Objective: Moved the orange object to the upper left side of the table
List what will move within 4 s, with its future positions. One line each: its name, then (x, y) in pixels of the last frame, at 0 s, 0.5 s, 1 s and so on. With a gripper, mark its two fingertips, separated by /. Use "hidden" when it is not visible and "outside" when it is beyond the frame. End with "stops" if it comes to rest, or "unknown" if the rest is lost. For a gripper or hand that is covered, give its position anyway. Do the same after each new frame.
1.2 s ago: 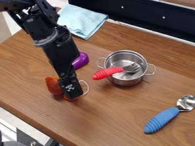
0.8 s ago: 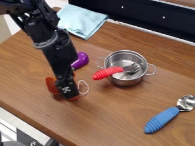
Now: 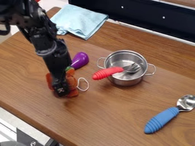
orange plush toy: (63, 83) (62, 79) (61, 62) (77, 38) (93, 32) (103, 37) (109, 39) (112, 42) (112, 42)
black robot gripper: (63, 95)/(62, 84) (62, 90)/(60, 82) (62, 71)/(57, 65) (81, 43)/(68, 40) (98, 34)/(85, 35) (108, 39)/(96, 40) (115, 41)/(102, 42) (117, 36)/(97, 36) (109, 33)/(88, 33)

